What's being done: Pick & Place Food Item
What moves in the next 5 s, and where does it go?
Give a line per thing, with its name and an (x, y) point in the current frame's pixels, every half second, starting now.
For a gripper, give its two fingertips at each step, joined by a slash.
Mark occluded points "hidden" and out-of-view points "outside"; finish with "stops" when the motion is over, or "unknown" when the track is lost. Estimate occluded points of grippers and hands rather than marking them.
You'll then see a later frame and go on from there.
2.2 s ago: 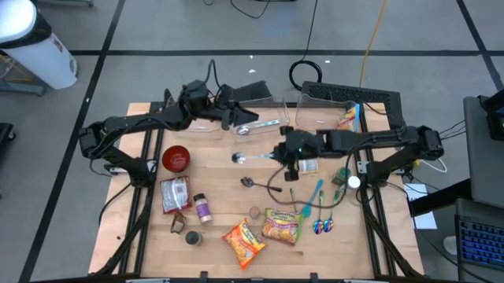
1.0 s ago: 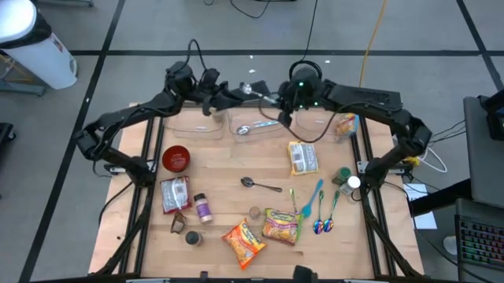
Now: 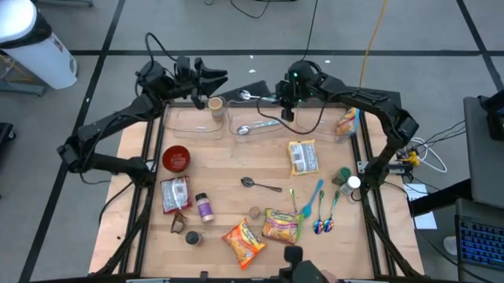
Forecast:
silver spoon with patterned handle: (261, 97) (255, 111) (252, 120) stops
robot's left gripper: (227, 72)/(227, 78) (229, 78)/(229, 83) (231, 85)/(231, 90) (231, 87)/(231, 92) (231, 88)/(231, 93) (231, 89)/(231, 93) (224, 86)/(224, 91) (195, 110)/(195, 115) (174, 142)/(176, 145) (157, 155)/(162, 157) (178, 157)/(183, 158)
robot's right gripper: (272, 104)/(272, 103) (263, 113)/(263, 112) (266, 121)/(266, 121) (266, 122)/(266, 121) (268, 125)/(268, 124) (263, 122)/(263, 116) (254, 101)/(256, 94) (250, 93)/(253, 87) (236, 122)/(238, 114) (231, 141)/(232, 132) (228, 161)/(229, 153)

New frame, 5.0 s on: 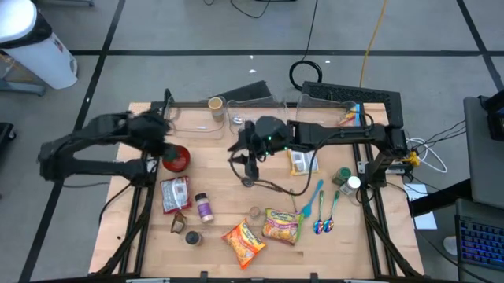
robot's left gripper: (178, 157)/(183, 158) (184, 193)/(189, 196) (174, 216)/(180, 217) (172, 217)/(179, 219) (171, 218)/(178, 220) (168, 209)/(175, 210) (161, 213)/(169, 212) (160, 218)/(168, 218) (162, 219)/(169, 218) (164, 219)/(172, 219) (168, 219)/(168, 219)
robot's right gripper: (228, 161)/(229, 153) (235, 189)/(234, 180) (238, 196)/(236, 187) (238, 196)/(236, 187) (240, 197)/(238, 187) (240, 197)/(237, 187) (244, 197)/(241, 188) stops

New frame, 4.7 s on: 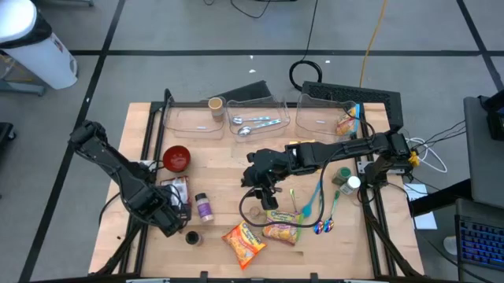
brown spice jar: hidden hidden hidden (180, 181) (181, 164) (182, 136) (184, 108) (180, 107) (178, 109) (176, 111) (176, 113)
robot's left gripper: (166, 219)/(171, 219) (167, 222)/(167, 222) (161, 220)/(162, 220) (178, 190)/(178, 190) (187, 145)/(187, 145) (176, 118)/(176, 118) (179, 103)/(179, 103) (176, 102)/(176, 102) (174, 102)/(174, 102) (174, 108)/(174, 109) (175, 108)/(175, 109)
robot's right gripper: (245, 197)/(243, 188) (245, 197)/(243, 188) (246, 199)/(244, 190) (245, 196)/(242, 187) (251, 183)/(249, 173) (247, 159)/(246, 150) (250, 127)/(251, 119) (253, 112)/(256, 105) (255, 109)/(258, 101) stops

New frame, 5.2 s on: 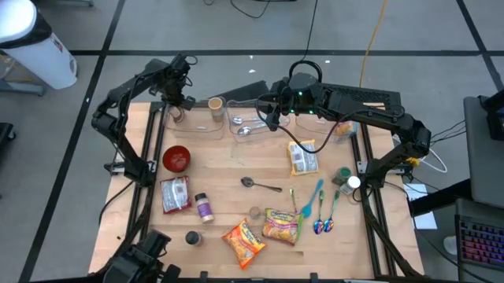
robot's left gripper: (174, 108)/(176, 109) (173, 101)/(178, 103) (199, 61)/(202, 63) (214, 63)/(217, 66) (255, 109)/(254, 114) (235, 114)/(234, 119) (217, 117)/(217, 120) (234, 142)/(235, 145) (238, 155)/(240, 158) (234, 163)/(236, 166) (234, 151)/(237, 154)
robot's right gripper: (256, 107)/(259, 99) (256, 106)/(259, 99) (256, 107)/(259, 99) (256, 107)/(259, 99) (256, 107)/(259, 99) (256, 107)/(259, 99) (254, 105)/(258, 97) (253, 106)/(256, 98) (255, 134)/(253, 126) (279, 146)/(278, 135) (266, 171)/(265, 162)

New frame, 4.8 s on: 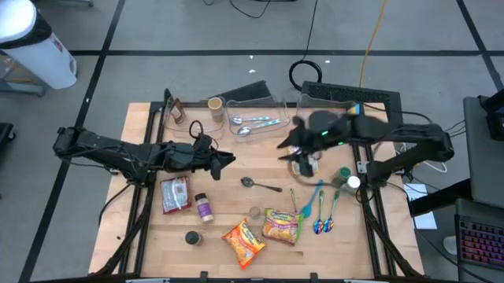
dark metal spoon: (260, 185) (260, 185) (260, 185) (260, 185) (260, 185) (260, 184) (261, 182) (263, 175) (271, 148) (274, 118) (272, 94)
robot's left gripper: (234, 155)/(237, 158) (234, 152)/(237, 155) (234, 152)/(237, 155) (234, 150)/(237, 153) (234, 150)/(237, 153) (234, 150)/(237, 153) (233, 149)/(236, 151) (233, 147)/(236, 150) (232, 145)/(235, 147) (233, 133)/(236, 136) (234, 127)/(236, 130)
robot's right gripper: (277, 160)/(276, 150) (258, 181)/(257, 170) (260, 188)/(260, 178) (260, 191)/(260, 181) (259, 189)/(260, 179) (264, 189)/(264, 181) (266, 185)/(266, 184) (267, 180)/(267, 179) (268, 154)/(268, 154) (282, 111)/(282, 111) (272, 98)/(272, 98)

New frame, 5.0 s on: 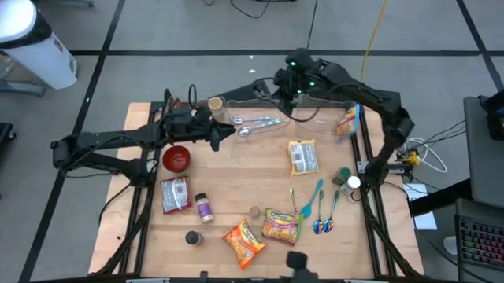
dark metal spoon: (272, 94) (260, 102) (255, 111) (256, 121) (255, 124) (254, 126) stops
robot's left gripper: (234, 127)/(236, 130) (233, 133)/(233, 136) (232, 132)/(232, 135) (232, 128)/(233, 132) (232, 128)/(233, 132) (232, 128)/(233, 132) (232, 129)/(233, 132) (225, 113)/(225, 117) (197, 115)/(197, 118) (195, 126)/(196, 130) (203, 143)/(205, 146)
robot's right gripper: (272, 98)/(272, 98) (258, 103)/(258, 103) (256, 115)/(256, 115) (256, 122)/(256, 122) (254, 128)/(254, 128) (254, 126)/(254, 126) (253, 126)/(254, 122) (246, 103)/(247, 96) (259, 91)/(262, 85) (261, 117)/(263, 111) (264, 148)/(265, 142)

